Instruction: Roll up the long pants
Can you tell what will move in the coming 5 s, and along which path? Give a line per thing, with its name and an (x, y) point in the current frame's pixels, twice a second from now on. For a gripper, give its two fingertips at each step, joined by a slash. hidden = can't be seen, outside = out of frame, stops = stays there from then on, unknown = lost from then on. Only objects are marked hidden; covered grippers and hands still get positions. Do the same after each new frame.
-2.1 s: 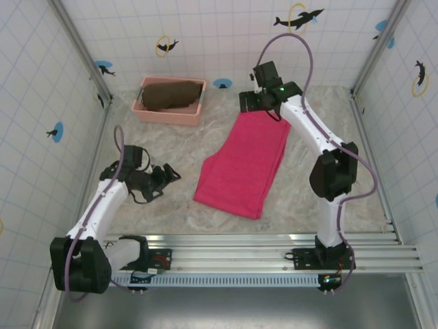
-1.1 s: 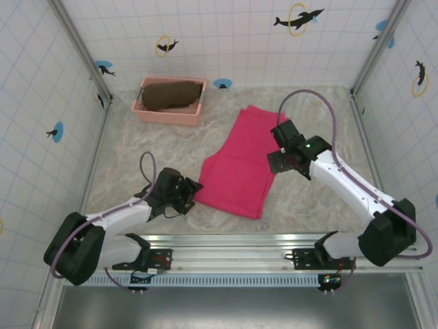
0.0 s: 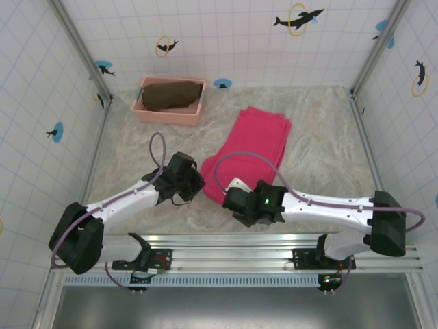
pink long pants: (245, 162) (245, 161) (244, 160) (241, 161) (240, 161) (239, 161) (240, 159) (244, 154) (247, 149) stops
robot's left gripper: (203, 184)/(203, 184) (205, 181)/(205, 180) (200, 178)/(200, 178) (194, 181)/(198, 175) (173, 192)/(188, 174) (176, 201)/(188, 181) (185, 196)/(194, 178) (195, 182)/(195, 181) (201, 175)/(201, 174) (209, 166)/(209, 165) (205, 167)/(206, 166)
robot's right gripper: (244, 210)/(261, 188) (235, 222)/(252, 201) (239, 223)/(254, 204) (244, 210)/(245, 209) (236, 211)/(237, 209) (235, 211)/(236, 209) (235, 208)/(236, 207) (235, 205)/(236, 203) (242, 198)/(243, 196) (229, 199)/(243, 176) (230, 201)/(236, 183)

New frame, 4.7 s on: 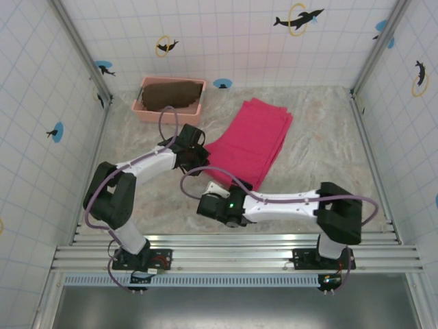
robot's left gripper: (208, 164)/(208, 163) (204, 166)/(205, 165) (198, 168)/(199, 167) (197, 167)/(198, 166) (186, 171)/(203, 155) (183, 176)/(199, 161) (195, 170)/(203, 155) (200, 166)/(206, 153) (206, 158)/(210, 149) (207, 156)/(218, 146) (209, 155)/(213, 151)
robot's right gripper: (230, 202)/(241, 180) (232, 196)/(238, 181) (238, 192)/(244, 180) (241, 186)/(241, 184) (241, 191)/(242, 190) (242, 188)/(243, 187) (239, 188)/(240, 187) (237, 189)/(238, 188) stops

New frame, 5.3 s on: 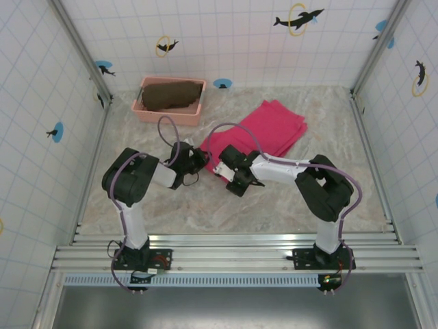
pink long pants: (252, 142) (250, 143) (247, 145) (244, 148) (242, 151) (240, 152) (239, 153) (240, 151) (242, 150) (244, 149) (247, 150)
robot's left gripper: (209, 157)/(210, 156) (202, 162)/(204, 161) (201, 163)/(203, 162) (195, 170)/(197, 170) (193, 172)/(196, 171) (192, 172)/(194, 172) (191, 173)/(194, 172) (170, 156)/(193, 149) (178, 172)/(197, 161) (193, 166)/(203, 152) (201, 157)/(202, 155)
robot's right gripper: (235, 189)/(236, 187) (235, 188)/(244, 175) (217, 199)/(227, 175) (221, 186)/(228, 165) (226, 198)/(232, 177) (228, 194)/(229, 181) (228, 191)/(228, 189) (230, 191)/(232, 189) (230, 188)/(232, 186) stops

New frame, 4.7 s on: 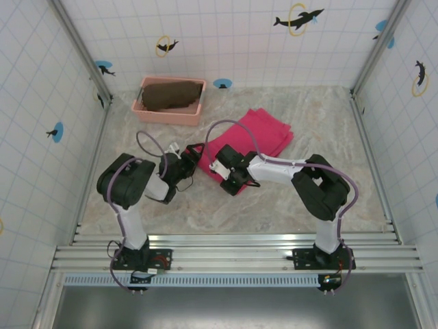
pink long pants: (245, 149) (248, 150) (250, 152) (247, 156) (240, 160) (238, 160) (238, 160) (237, 160) (229, 156) (220, 152) (215, 152)
robot's left gripper: (197, 161)/(203, 147) (203, 156)/(204, 154) (204, 158)/(207, 156) (200, 163)/(202, 162) (195, 169)/(197, 169) (191, 173)/(194, 172) (191, 173)/(193, 172) (159, 162)/(180, 154) (155, 174)/(177, 165) (159, 167)/(180, 156) (156, 167)/(177, 155)
robot's right gripper: (228, 189)/(229, 187) (227, 190)/(229, 187) (226, 195)/(240, 175) (215, 197)/(225, 177) (225, 194)/(232, 175) (229, 192)/(234, 179) (229, 191)/(230, 188) (230, 192)/(232, 188) (221, 188)/(224, 185) (200, 185)/(203, 183) (195, 185)/(198, 183)

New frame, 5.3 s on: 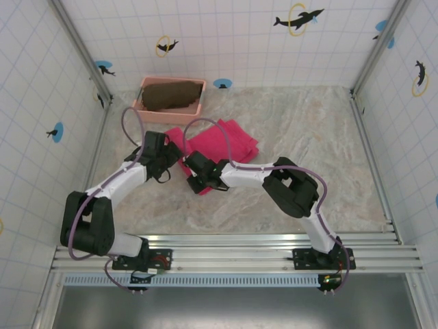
pink long pants: (212, 151) (211, 151) (211, 152) (210, 152) (208, 153) (204, 154) (201, 154) (197, 155) stops
robot's left gripper: (162, 167)/(179, 151) (172, 149)/(184, 133) (171, 152)/(186, 137) (166, 160)/(183, 147) (161, 167)/(179, 154) (167, 162)/(169, 161) (164, 167)/(166, 166) (161, 167)/(163, 167) (163, 169)/(165, 168) (165, 171)/(167, 171) (166, 172)/(168, 171)
robot's right gripper: (195, 186)/(198, 183) (194, 186)/(197, 184) (194, 186)/(197, 184) (192, 186)/(196, 184) (191, 187)/(194, 185) (188, 190)/(192, 188) (187, 193)/(190, 191) (198, 203)/(214, 186) (207, 199)/(218, 177) (196, 204)/(202, 182) (205, 190)/(206, 172)

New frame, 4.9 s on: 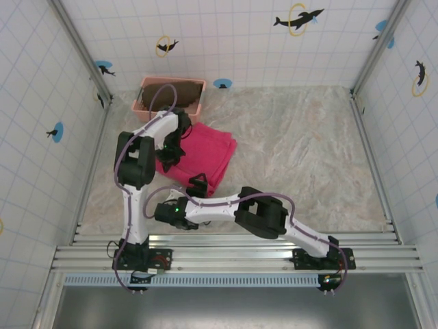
pink long pants: (196, 157) (197, 157) (199, 157) (213, 153) (217, 151) (219, 152) (223, 152) (227, 153) (227, 157) (223, 163) (223, 165)
robot's left gripper: (166, 172)/(168, 171) (167, 172)/(169, 171) (169, 171)/(171, 171) (156, 159)/(177, 148) (169, 168)/(187, 156) (179, 171)/(191, 157) (190, 163)/(197, 149) (197, 154)/(206, 142) (202, 154)/(206, 150) (193, 164)/(198, 160) (193, 166)/(198, 163)
robot's right gripper: (203, 193)/(204, 174) (207, 187)/(206, 173) (210, 184)/(210, 181) (221, 187)/(222, 182) (222, 186)/(224, 181) (222, 186)/(224, 182) (220, 187)/(222, 183) (219, 187)/(221, 183) (218, 196)/(225, 181) (229, 188)/(242, 166) (216, 195)/(225, 170)

